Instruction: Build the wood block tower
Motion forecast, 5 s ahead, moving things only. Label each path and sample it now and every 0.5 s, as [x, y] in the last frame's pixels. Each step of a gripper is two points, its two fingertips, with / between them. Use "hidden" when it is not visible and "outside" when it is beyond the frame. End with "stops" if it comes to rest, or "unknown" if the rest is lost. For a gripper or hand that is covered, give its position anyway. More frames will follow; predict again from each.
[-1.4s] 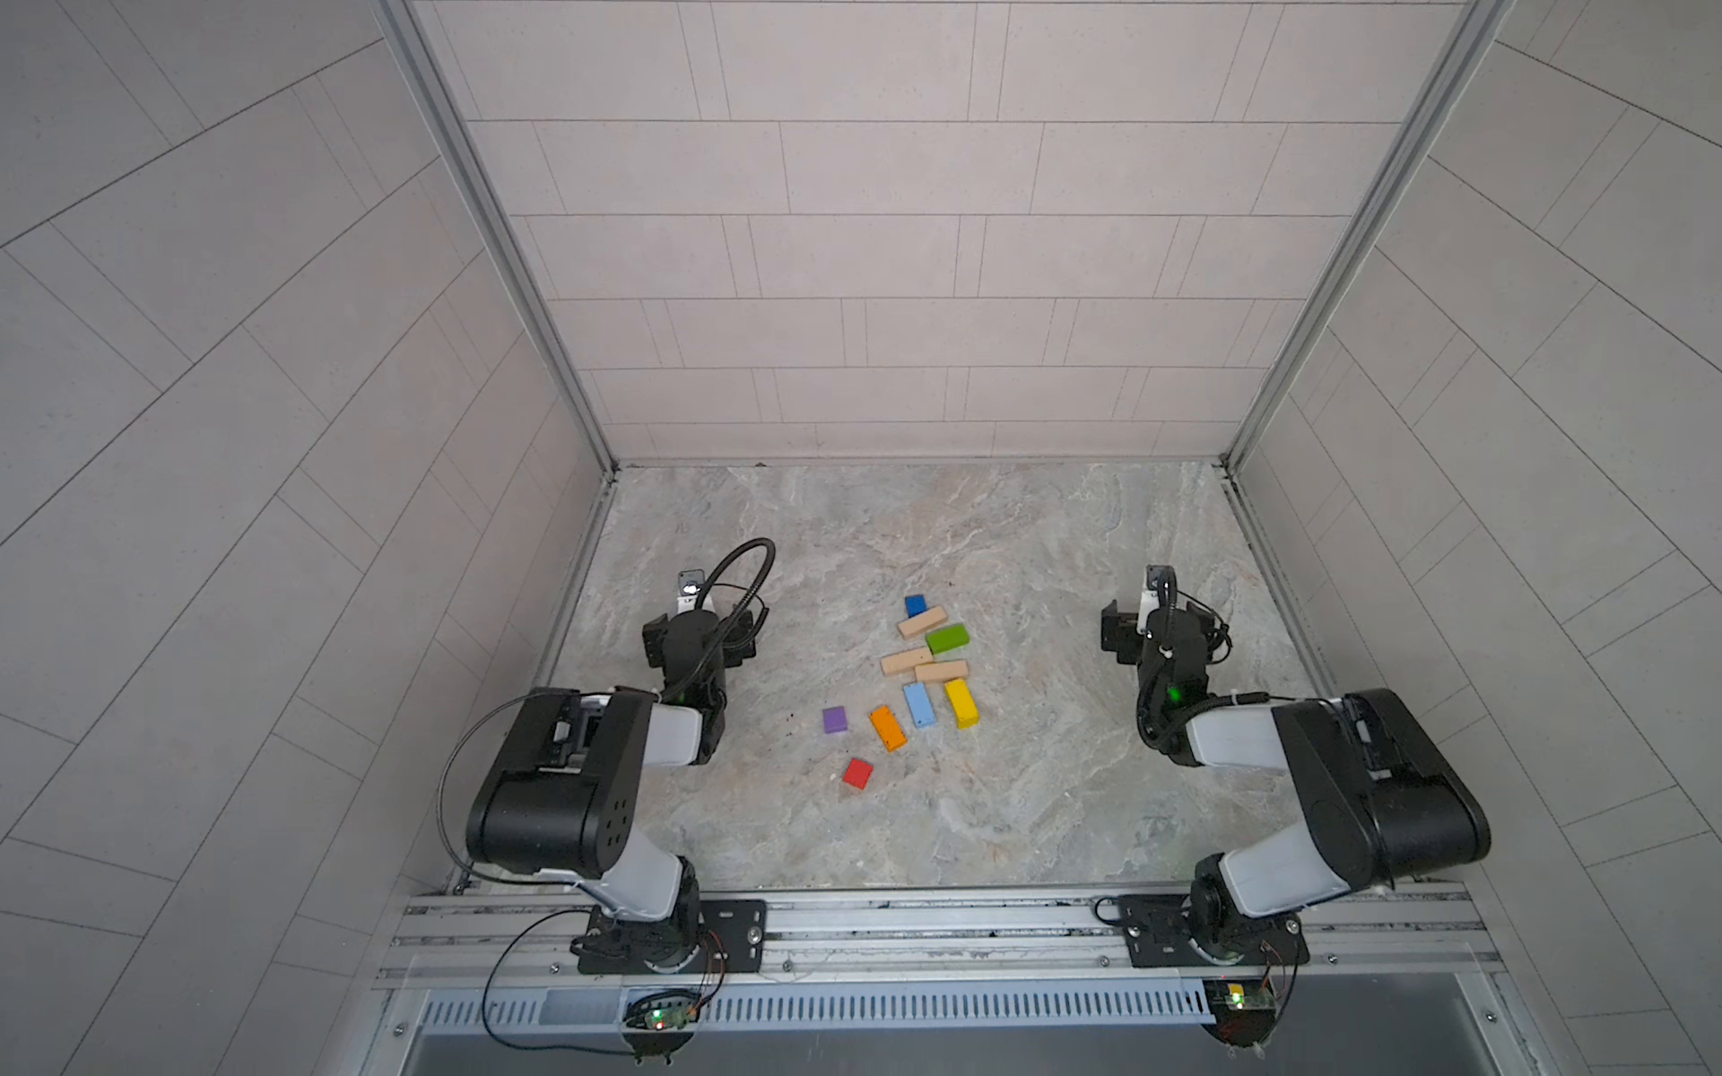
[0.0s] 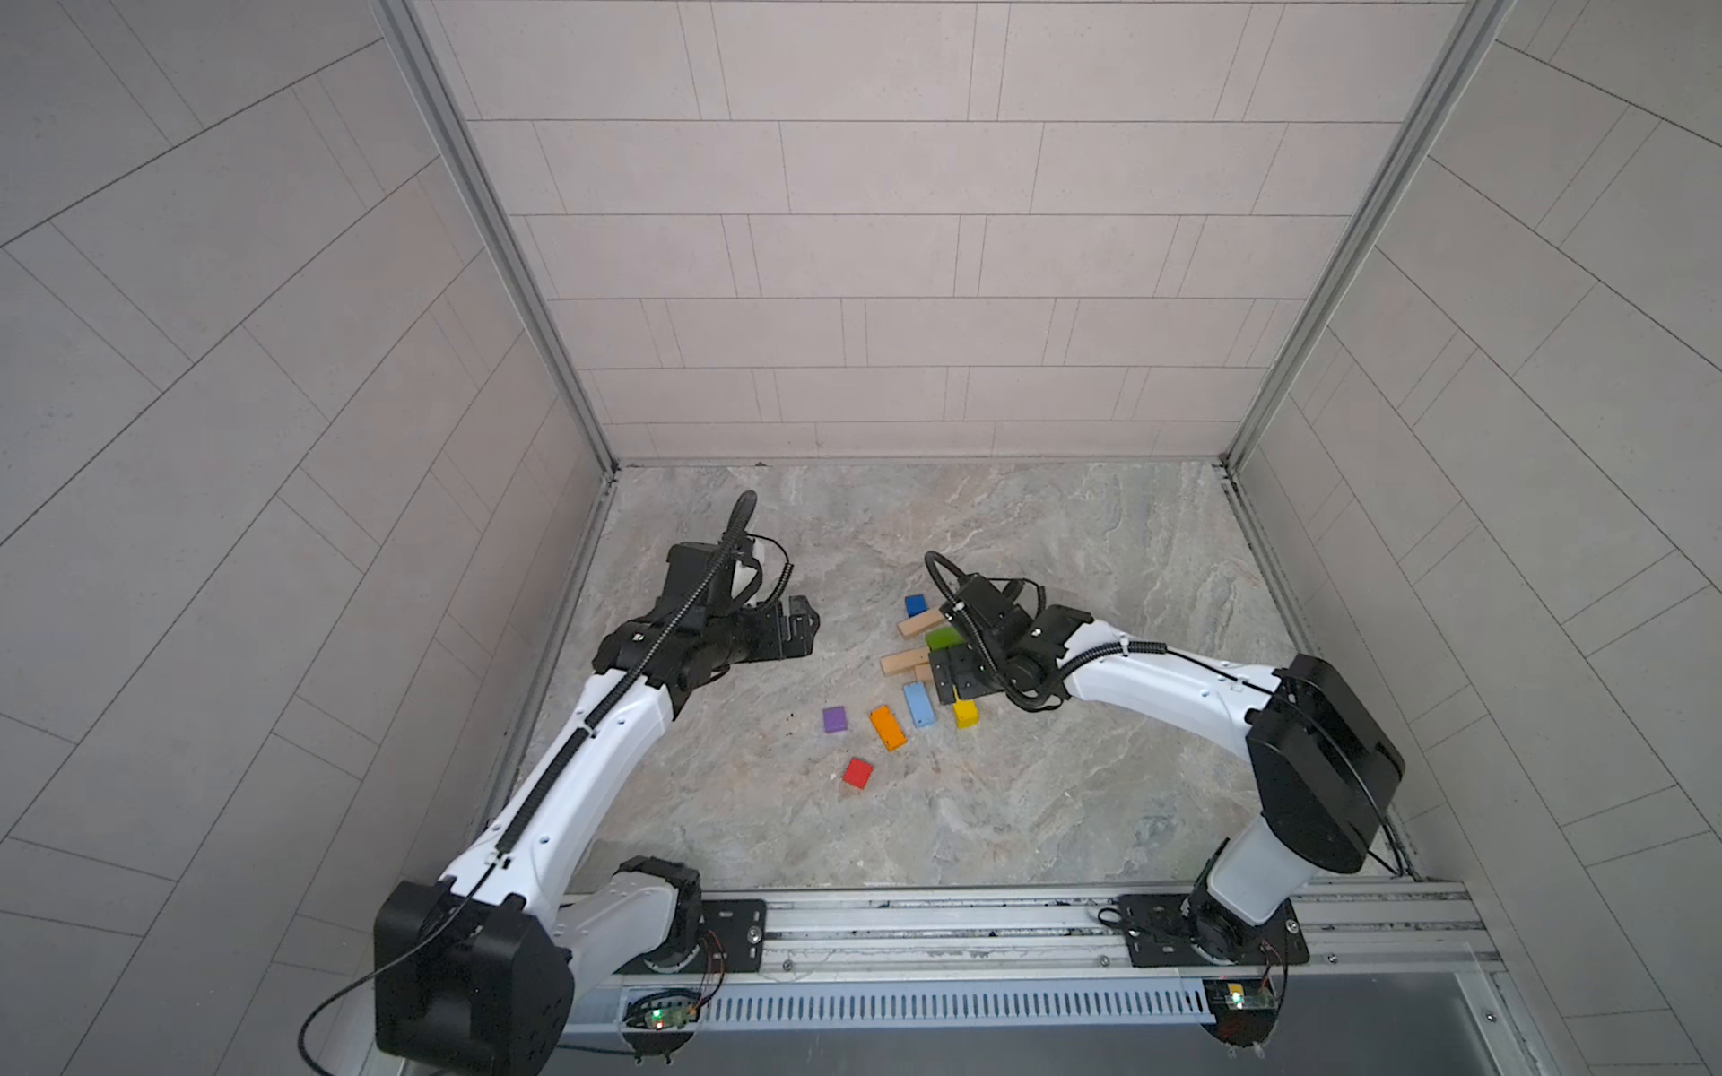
left gripper: [815, 627]/[802, 597] [822, 627]/[809, 597] [830, 626]/[815, 598] [840, 624]/[822, 599] [850, 621]/[829, 600] [853, 619]/[834, 603] [856, 619]/[837, 603] [856, 619]/[837, 603] [856, 619]/[837, 603] [851, 629]/[832, 612] [846, 647]/[827, 628]
right gripper: [942, 689]/[939, 651] [935, 687]/[932, 649] [932, 685]/[930, 651] [936, 683]/[933, 656] [939, 681]/[936, 662] [990, 667]/[987, 646] [1030, 669]/[1027, 647] [1026, 672]/[1023, 640] [1004, 662]/[1000, 626] [941, 671]/[930, 635] [909, 684]/[896, 649]

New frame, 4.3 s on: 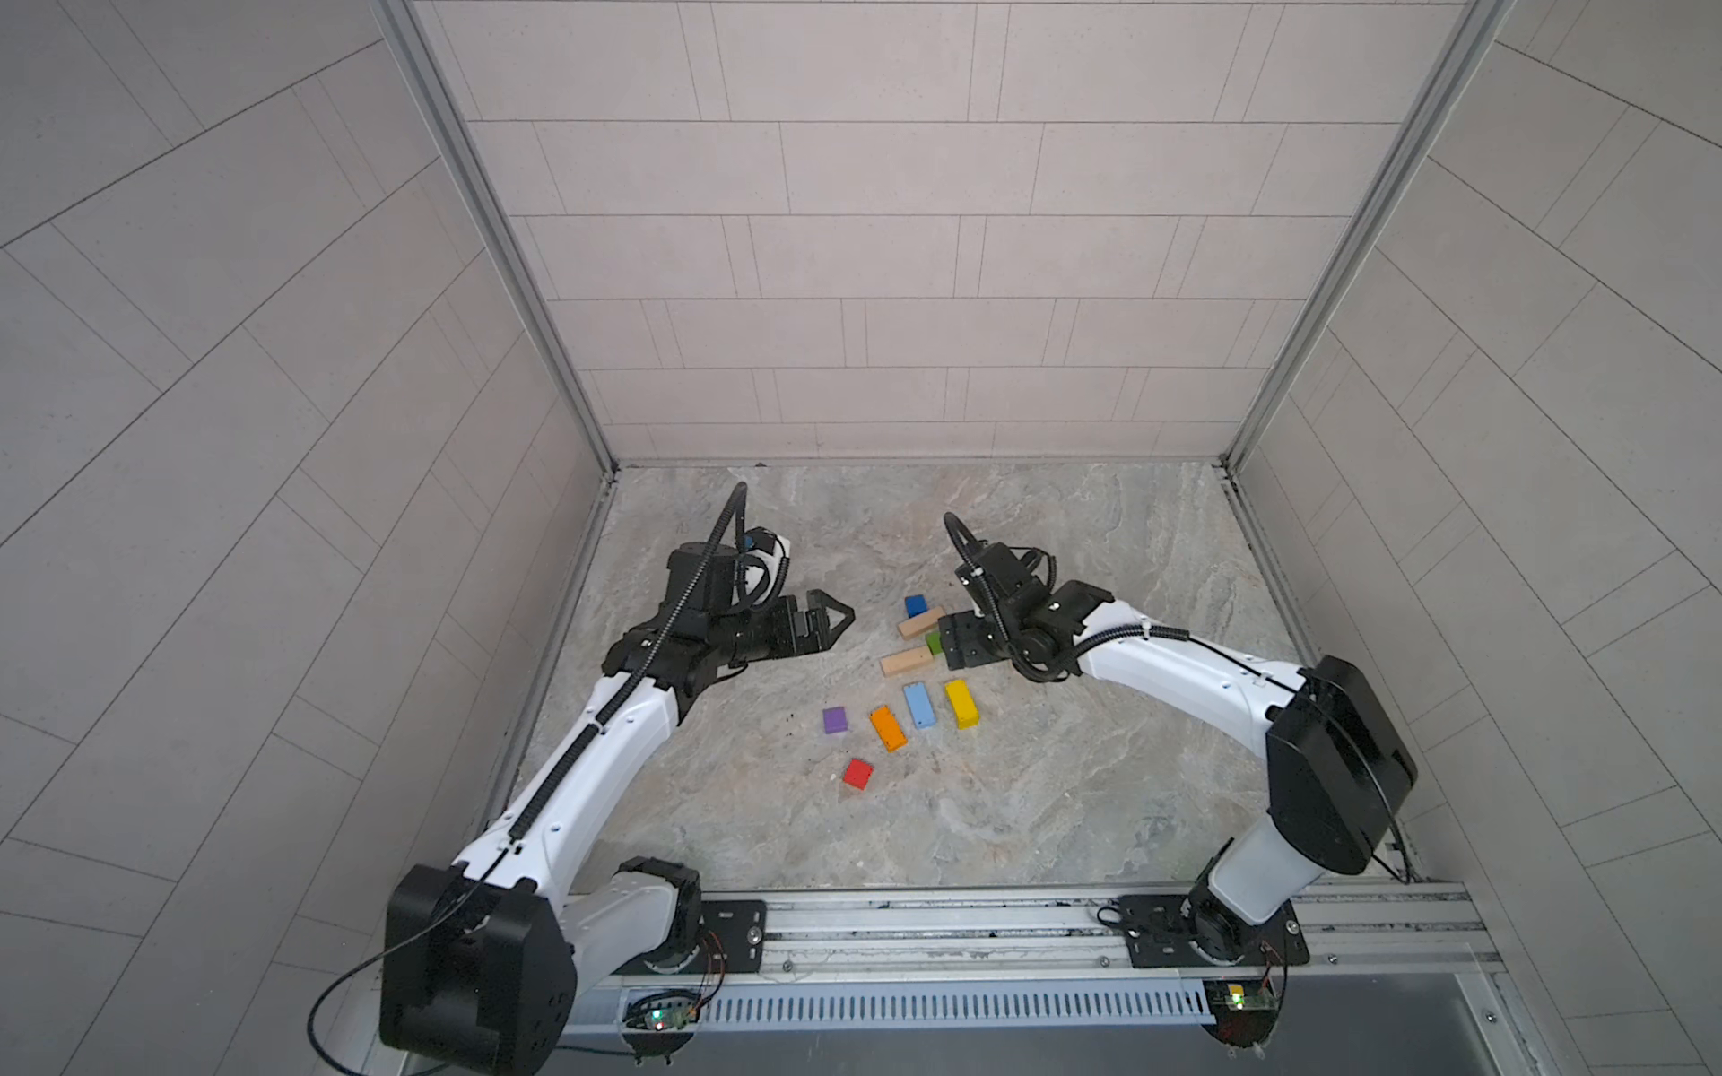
right gripper: [958, 662]/[950, 624] [915, 686]/[901, 651] [901, 681]/[888, 646] [905, 674]/[895, 647] [909, 667]/[901, 645] [917, 652]/[913, 630] [948, 656]/[946, 635] [1000, 692]/[997, 671] [1027, 707]/[1024, 686] [1036, 703]/[1034, 684] [1038, 696]/[1035, 677]

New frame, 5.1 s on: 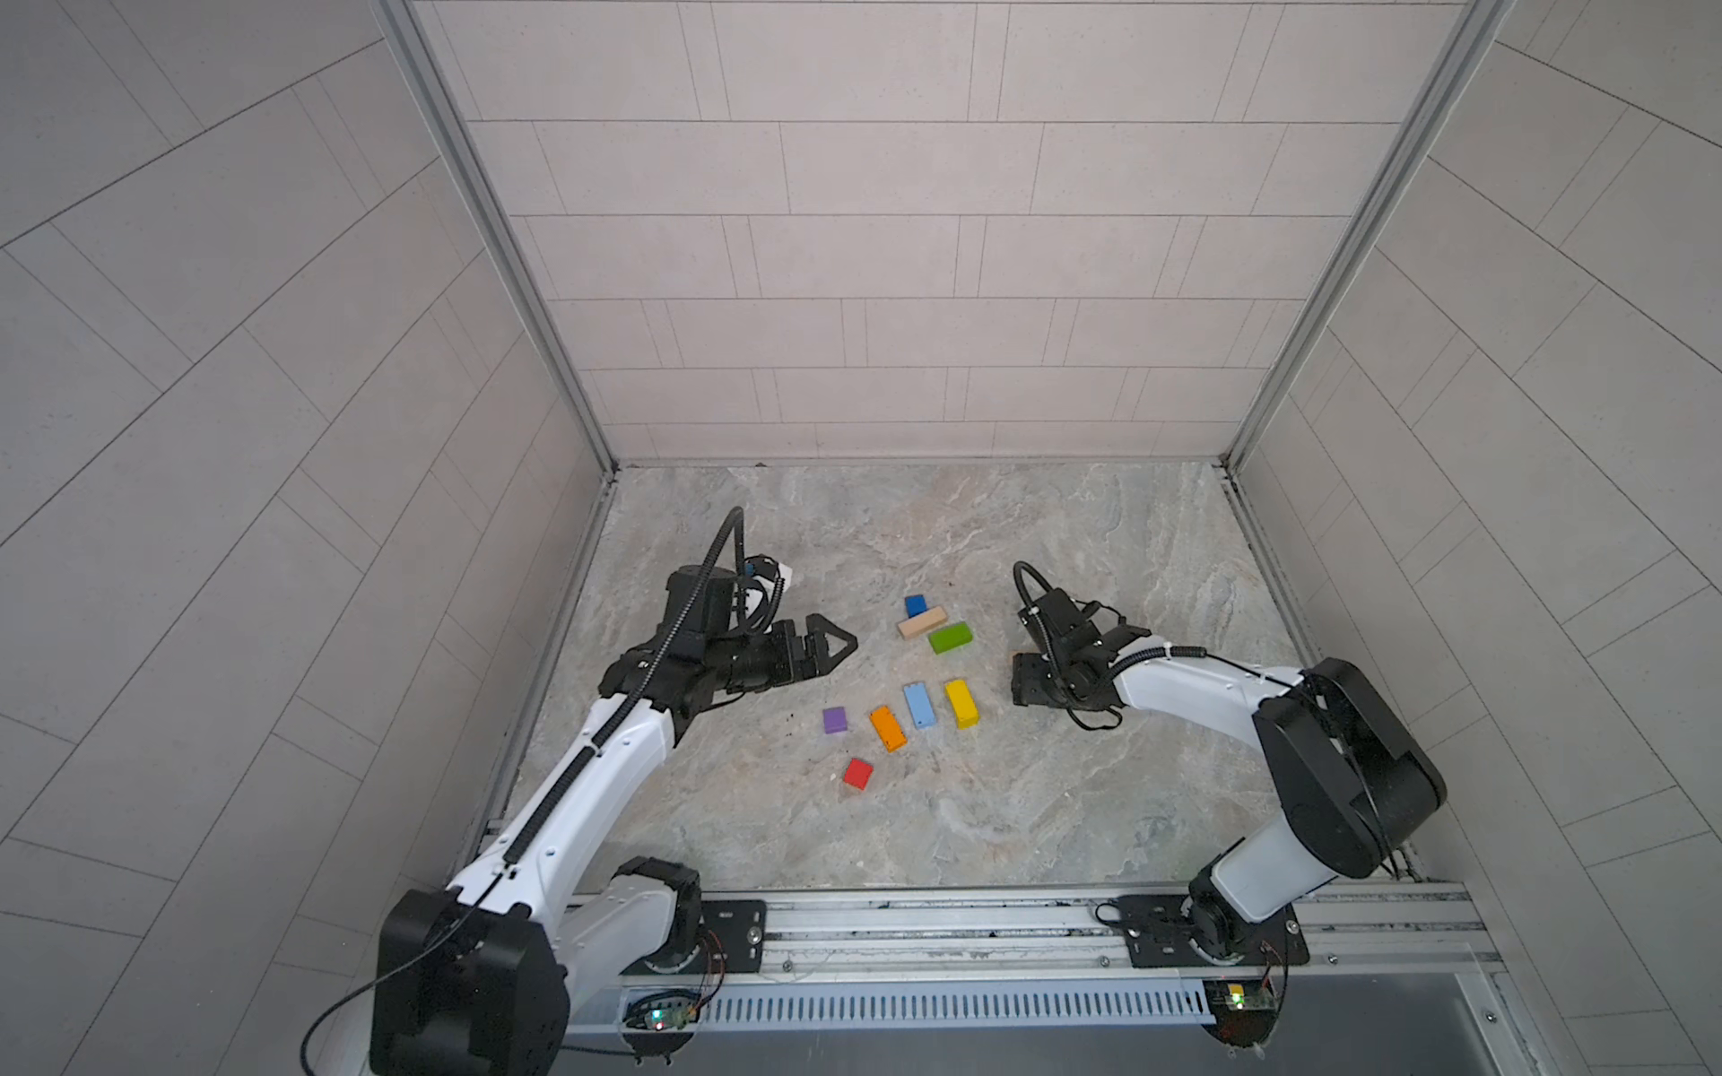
right gripper: [1039, 694]/[1036, 675] [1033, 686]/[1030, 667] [1036, 686]/[1033, 667] [1035, 685]/[1032, 666] [1033, 683]/[1030, 664] [1030, 686]/[1028, 661] [1027, 687]/[1024, 655] [1011, 668]/[1008, 633] [956, 648]/[945, 614] [920, 638]/[907, 608] [919, 636]/[908, 612]

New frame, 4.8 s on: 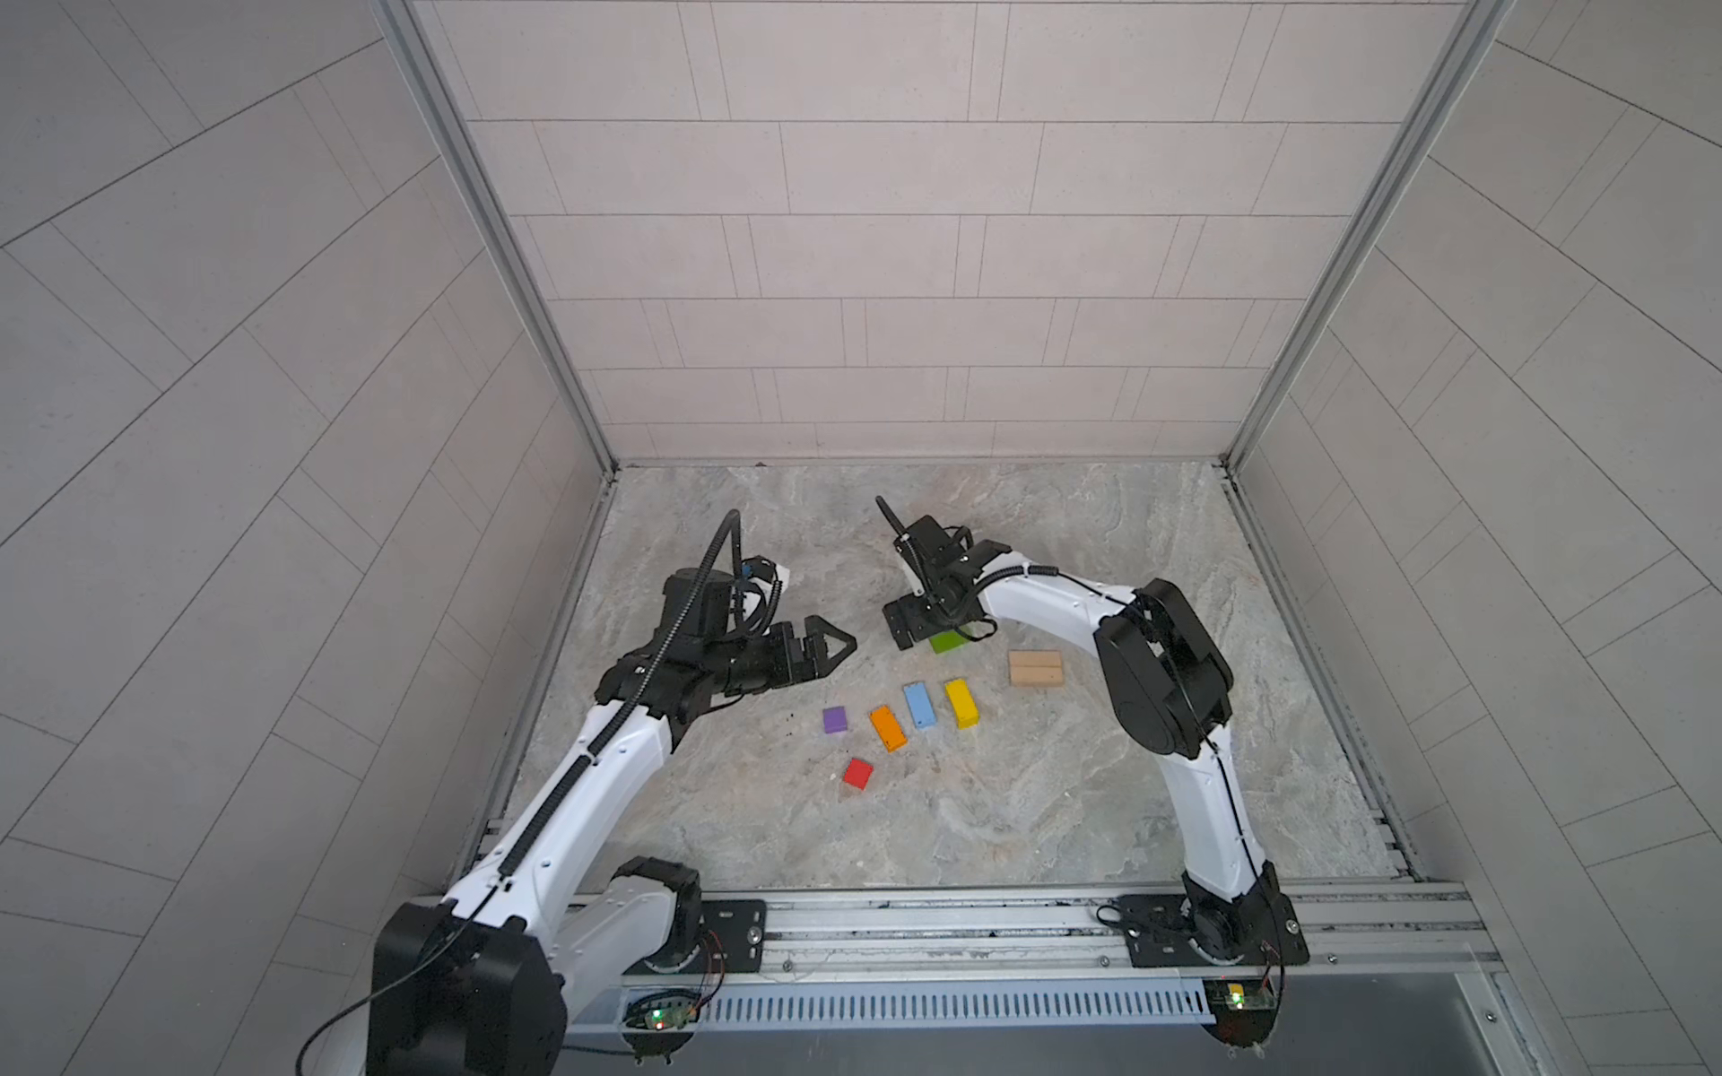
right gripper: [917, 638]/[904, 611] [921, 634]/[912, 613] [928, 629]/[920, 610] [970, 643]/[963, 622] [1020, 690]/[1016, 668] [1035, 717]/[1033, 697] [1031, 714]/[1028, 696] [1033, 709]/[1031, 690] stops

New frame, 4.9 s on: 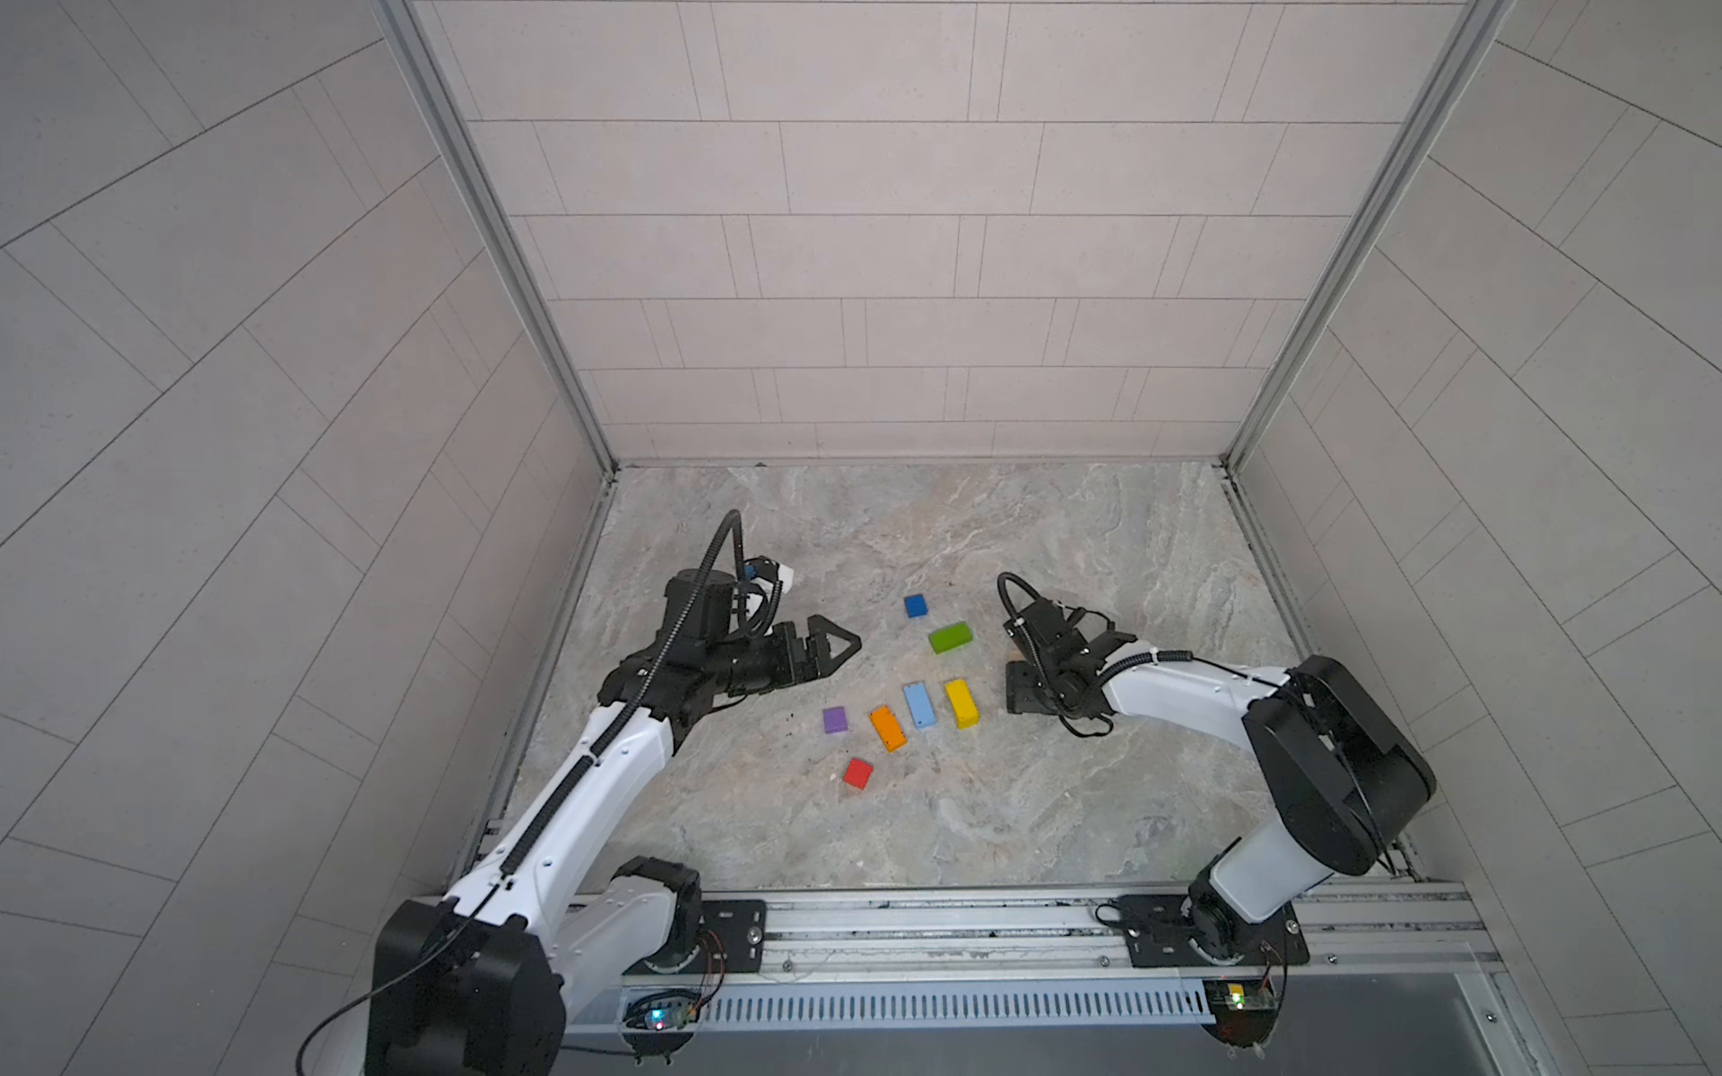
right gripper: [1036, 702]/[1033, 683] [1030, 706]/[1028, 678] [1025, 698]/[1022, 664] [995, 702]/[983, 667] [961, 709]/[936, 685] [938, 709]/[904, 700] [934, 704]/[905, 701] [930, 699]/[906, 702] [950, 685]/[927, 689] [1010, 675]/[987, 677] [1057, 676]/[1035, 676]

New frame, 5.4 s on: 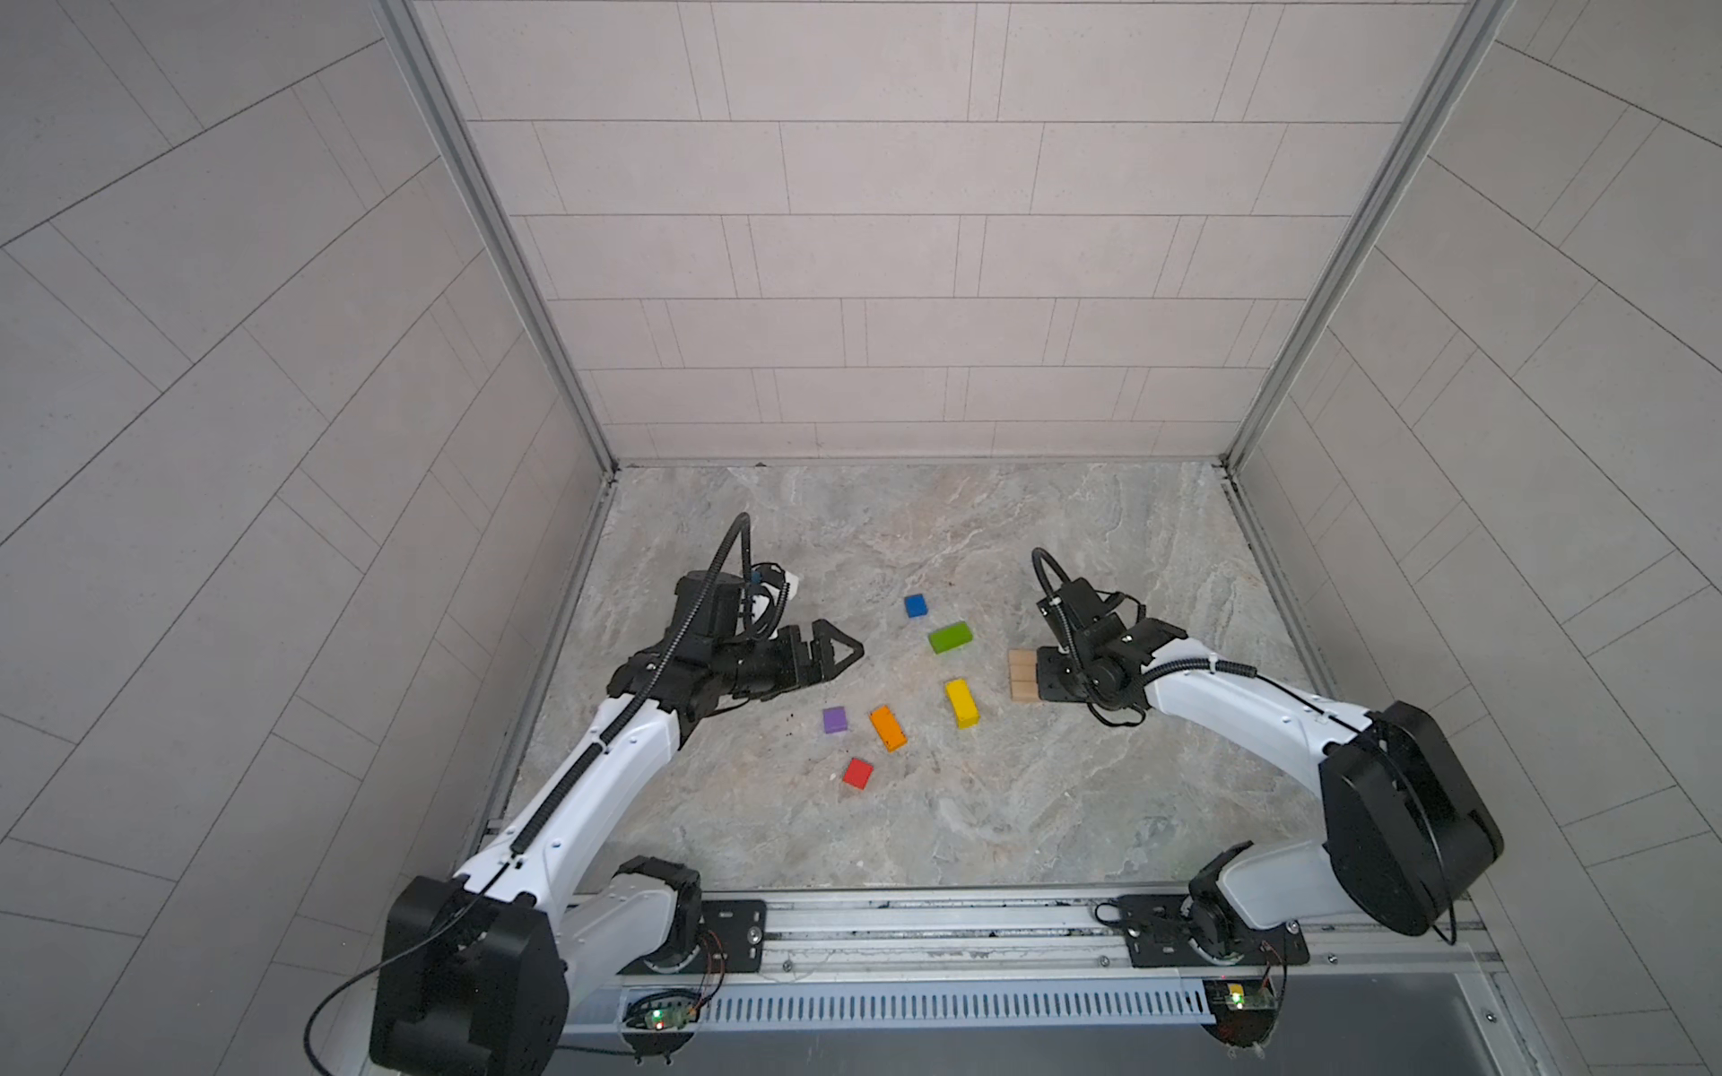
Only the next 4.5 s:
left gripper: [864, 651]/[845, 635] [864, 651]/[845, 635] [864, 651]/[845, 635] [864, 651]/[845, 635] [864, 651]/[845, 635] [864, 651]/[845, 635] [864, 653]/[845, 636] [861, 670]/[851, 645] [846, 709]/[874, 678] [856, 723]/[891, 699]

